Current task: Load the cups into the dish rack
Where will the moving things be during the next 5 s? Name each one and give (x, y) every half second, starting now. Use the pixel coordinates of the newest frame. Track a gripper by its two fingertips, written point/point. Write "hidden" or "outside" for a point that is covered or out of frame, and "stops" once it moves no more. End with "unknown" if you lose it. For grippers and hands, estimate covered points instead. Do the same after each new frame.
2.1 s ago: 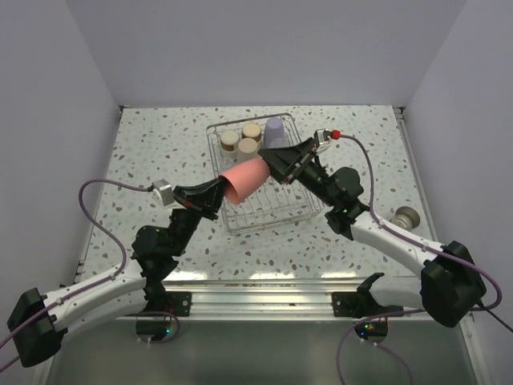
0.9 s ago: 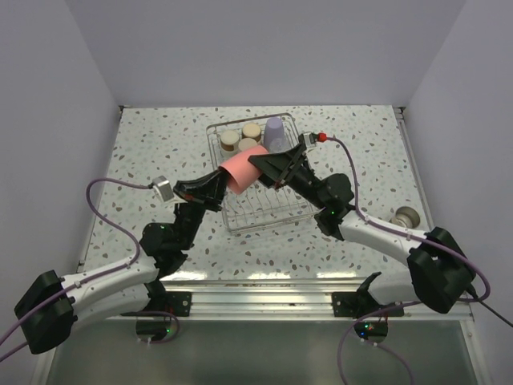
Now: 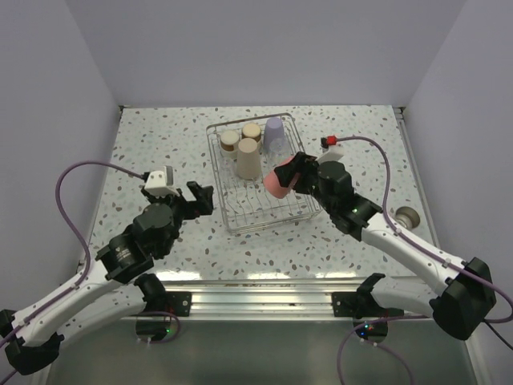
pink cup: (281, 179) (295, 196) (297, 200) (297, 201) hidden (297, 201) stops
cream cup with brown band: (404, 220) (404, 220) (404, 220) (404, 220) (404, 220) (404, 220) (404, 220) (403, 220) (399, 220) (375, 204) (320, 167)
robot's left gripper: (181, 189)/(211, 186) (168, 199)/(198, 197) (165, 203)/(195, 200) (164, 204)/(194, 201) (164, 204)/(194, 201) (174, 199)/(203, 198) (202, 196)/(230, 202) (206, 199)/(233, 206) (205, 201)/(232, 209) (201, 203)/(228, 210) (201, 202)/(229, 208)
robot's right gripper: (277, 169)/(296, 172) (290, 183)/(310, 187) (291, 193)/(313, 196) (289, 194)/(311, 195) (283, 196)/(312, 196) (296, 184)/(327, 186) (372, 176)/(400, 190) (389, 196)/(414, 212) (382, 205)/(396, 215) (381, 204)/(383, 205) (312, 158)/(313, 158)

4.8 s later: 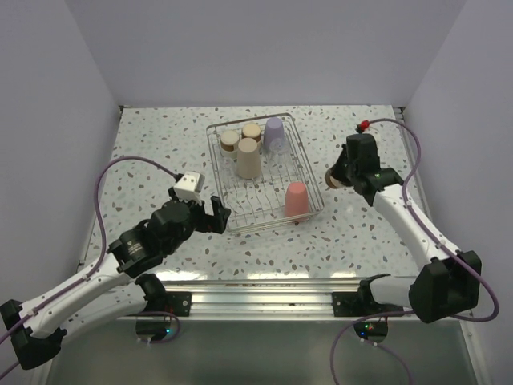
cream cup with brown band: (340, 176) (278, 148) (248, 141) (233, 143) (224, 151) (219, 160) (217, 162) (213, 158) (218, 162) (252, 192) hidden
robot's left gripper: (202, 203)/(229, 209) (202, 189)/(231, 194) (181, 146)/(205, 147) (208, 158)/(218, 166) (206, 156)/(216, 166) (200, 153)/(212, 162) (206, 155)/(214, 162) (199, 149)/(211, 155) (210, 155)/(225, 160) (251, 187)/(267, 194) (260, 196)/(277, 204)
robot's right gripper: (334, 169)/(336, 169) (273, 143)/(274, 143) (245, 126)/(245, 127) (244, 129)/(244, 130) (231, 141)/(230, 141) (227, 151)/(226, 152) (223, 154)/(223, 155) (232, 152)/(227, 158) (270, 133)/(282, 137) (281, 148)/(299, 151) (282, 153)/(300, 156)

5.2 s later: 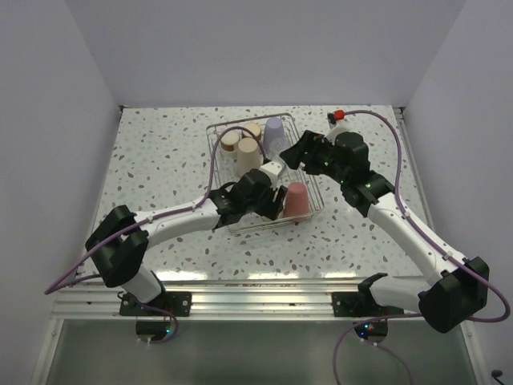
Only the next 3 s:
robot's left gripper: (264, 198)/(281, 208) (262, 199)/(279, 209) (257, 194)/(281, 207) (208, 170)/(240, 176) (158, 199)/(190, 196) (128, 207)/(155, 195) (130, 187)/(158, 178)
robot's right gripper: (282, 154)/(300, 157) (282, 156)/(301, 158) (283, 155)/(302, 158) (294, 159)/(317, 157) (302, 168)/(325, 163) (306, 170)/(329, 163) (303, 172)/(326, 164)

